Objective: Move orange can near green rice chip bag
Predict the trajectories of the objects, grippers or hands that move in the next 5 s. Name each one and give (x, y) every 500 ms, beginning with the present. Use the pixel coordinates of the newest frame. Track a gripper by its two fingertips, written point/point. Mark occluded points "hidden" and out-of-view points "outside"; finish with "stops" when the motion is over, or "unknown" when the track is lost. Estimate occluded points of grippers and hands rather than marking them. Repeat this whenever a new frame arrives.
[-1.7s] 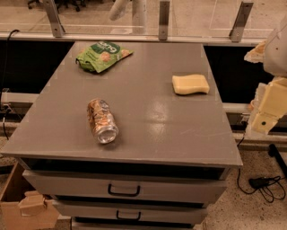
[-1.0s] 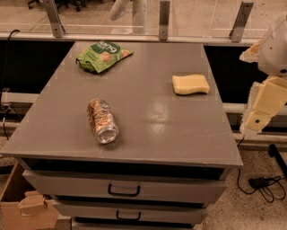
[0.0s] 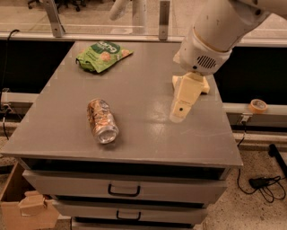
orange can: (102, 121) (102, 121) (102, 121) (102, 121) (102, 121) (102, 121) (102, 121) (103, 120) (107, 115) (110, 97) (115, 73)
robot gripper with yellow fingers: (175, 119)/(178, 104) (157, 115)/(163, 101) (138, 111)/(147, 97) (114, 108)/(127, 94) (94, 104)/(112, 92) (79, 104)/(104, 94) (76, 113)/(105, 101) (81, 120)/(107, 106) (92, 120)/(106, 110) (97, 104)/(110, 93) (102, 82)/(114, 71)

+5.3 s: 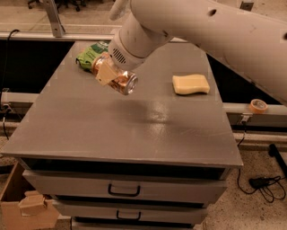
orange can: (114, 74) (126, 61) (139, 49) (142, 53) (142, 50) (139, 46) (134, 39) (125, 40) (117, 46) (118, 49) (122, 51)
robot gripper with yellow fingers: (101, 83)/(114, 71) (114, 68)/(125, 56) (127, 55)/(138, 45) (132, 59)/(140, 48) (133, 56)/(140, 45) (129, 51)/(137, 40) (124, 42)/(133, 32) (115, 42)/(124, 32) (108, 49)/(117, 39) (109, 52)/(118, 42) (112, 53)/(121, 43)

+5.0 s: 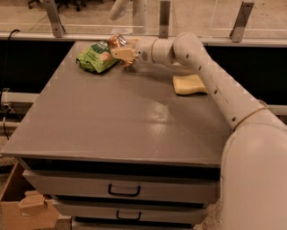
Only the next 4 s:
orange can: (122, 51) (123, 49) (127, 49) (136, 50) (139, 50) stops
robot gripper with yellow fingers: (112, 53)/(121, 43) (115, 58)/(132, 42) (117, 64)/(146, 40) (118, 64)/(148, 39) (122, 61)/(152, 36) (145, 53)/(180, 22) (178, 44)/(225, 4) (202, 37)/(254, 0) (204, 32)/(257, 0)

